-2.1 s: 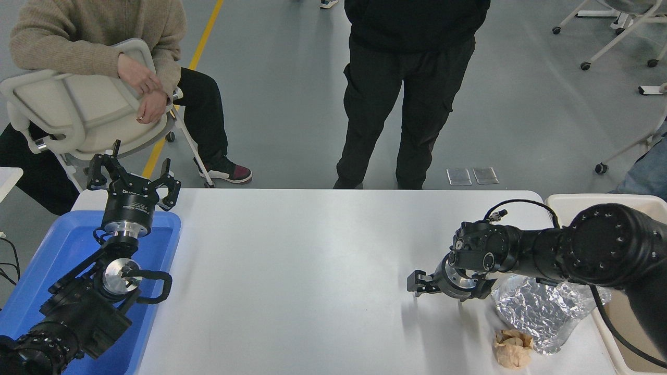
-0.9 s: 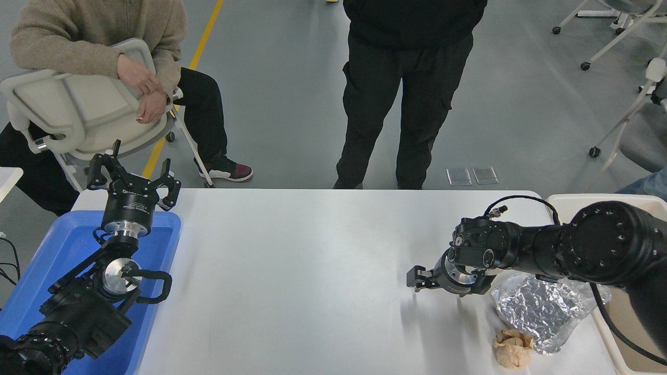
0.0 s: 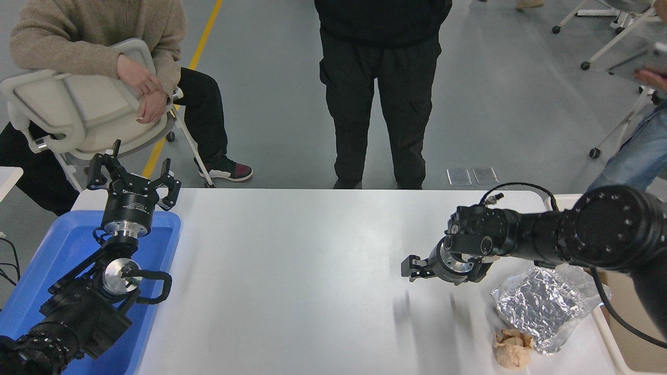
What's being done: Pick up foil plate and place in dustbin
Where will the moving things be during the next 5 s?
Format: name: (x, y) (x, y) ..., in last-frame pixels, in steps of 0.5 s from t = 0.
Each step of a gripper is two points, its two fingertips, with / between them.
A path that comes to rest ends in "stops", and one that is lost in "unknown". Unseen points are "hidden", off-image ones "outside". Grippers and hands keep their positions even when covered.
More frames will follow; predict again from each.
robot's right gripper: (417, 278)/(458, 282) (406, 247)/(451, 246) (432, 192)/(486, 190) (461, 160)/(521, 160) (573, 165)/(636, 185) (631, 249)/outside (601, 296)/(654, 331) (570, 302)/(615, 335) (566, 315)/(584, 329) (574, 323)/(574, 323) (575, 315)/(575, 315)

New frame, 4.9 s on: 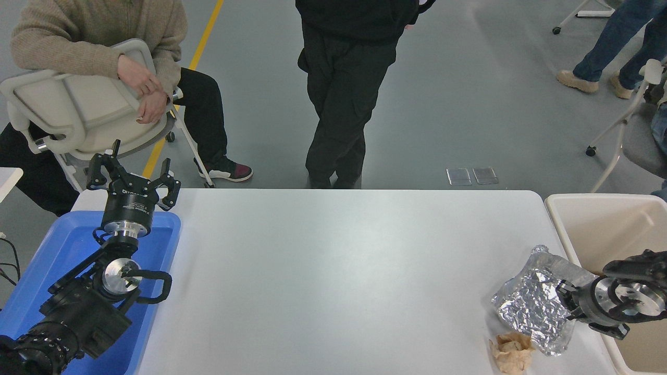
foil plate: (544, 299) (550, 269) (524, 230) (510, 188) (537, 183) (631, 182) (658, 211) (645, 242) (648, 254) (656, 261) (641, 334)
robot's right gripper: (574, 321)/(574, 321) (591, 284)/(591, 284) (561, 242)/(561, 242) (542, 188)/(542, 188) (579, 182)/(579, 182) outside outside outside outside outside outside

